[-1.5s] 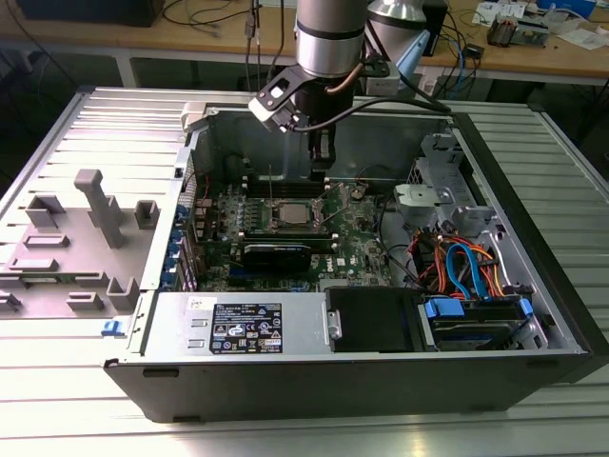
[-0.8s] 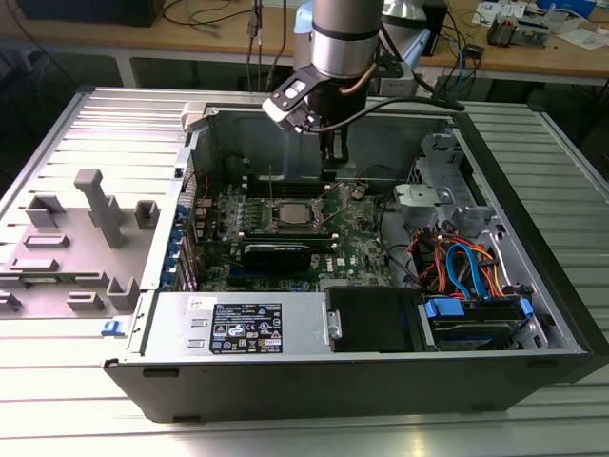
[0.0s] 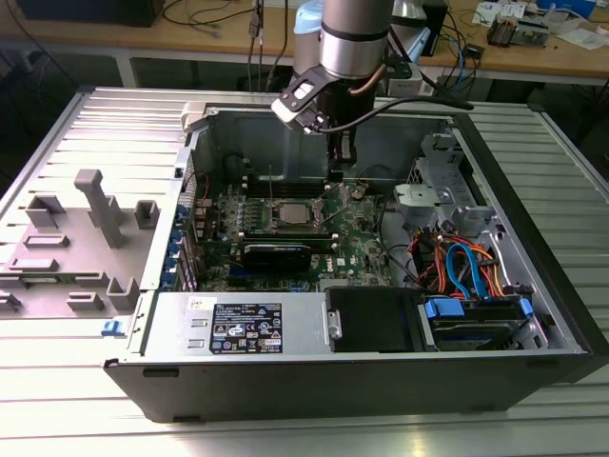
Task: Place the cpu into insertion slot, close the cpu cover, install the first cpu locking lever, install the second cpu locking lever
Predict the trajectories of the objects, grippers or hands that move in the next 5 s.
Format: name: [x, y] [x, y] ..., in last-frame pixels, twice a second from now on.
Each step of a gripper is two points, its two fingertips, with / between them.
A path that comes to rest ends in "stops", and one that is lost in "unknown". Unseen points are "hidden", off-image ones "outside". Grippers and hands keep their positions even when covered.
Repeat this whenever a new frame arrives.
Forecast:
gripper: [334, 179]/[334, 179] [334, 179]/[334, 179] [334, 179]/[334, 179] [336, 179]/[336, 179] [344, 181]/[344, 180] [348, 183]/[348, 183] [357, 187]/[357, 187] [360, 191]/[360, 191] [358, 196]/[357, 196] [353, 196]/[353, 196] [348, 196]/[348, 196]

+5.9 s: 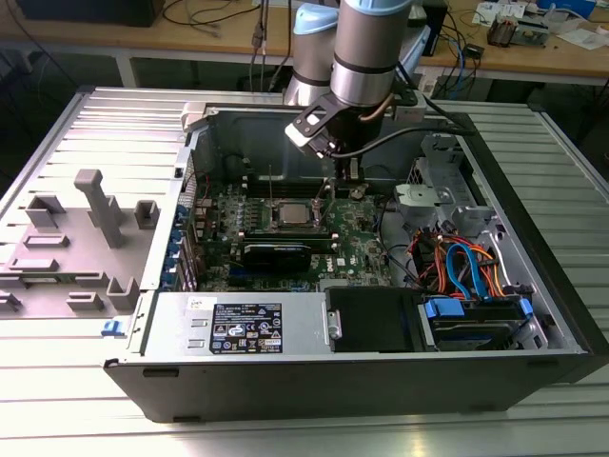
metal cpu cover: [324, 200] [323, 200] [322, 200] [321, 200] [320, 200] [319, 199] [318, 199] [314, 201] [299, 210] stops
gripper: [341, 196]/[341, 196] [340, 196]/[339, 195] [338, 196]/[338, 195] [336, 196]/[336, 195] [335, 196]/[335, 196] [333, 196]/[333, 196] [331, 197]/[331, 197] [329, 197]/[329, 197] [325, 198]/[325, 198] [325, 198]/[325, 198] [317, 200]/[317, 200]

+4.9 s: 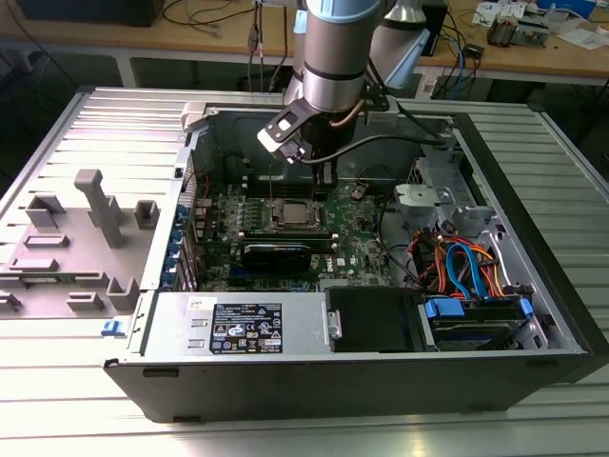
gripper: [320, 199]/[320, 199] [310, 202]/[310, 202] [300, 204]/[300, 204] [289, 207]/[289, 207] [284, 208]/[284, 208] [281, 211]/[281, 211] [280, 213]/[280, 213] [280, 214]/[280, 213] [280, 211]/[280, 210] [288, 211]/[288, 211] [295, 211]/[295, 211]

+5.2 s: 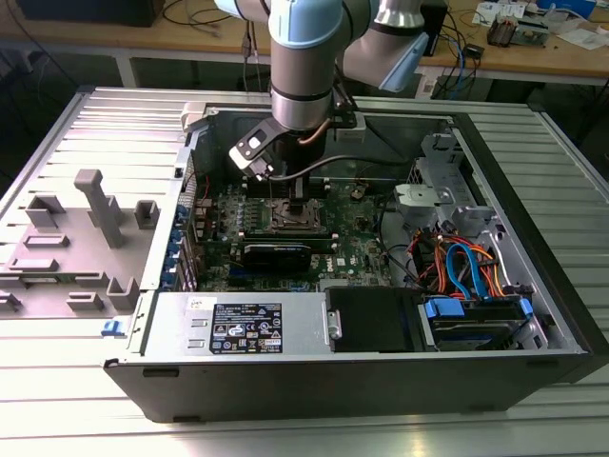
gripper: [296, 211]/[296, 211] [296, 211]/[296, 211] [296, 211]/[296, 210] [296, 210]/[296, 210] [296, 208]/[296, 207] [296, 205]/[296, 205] [297, 200]/[297, 199] [297, 196]/[297, 195] [297, 192]/[297, 191] stops

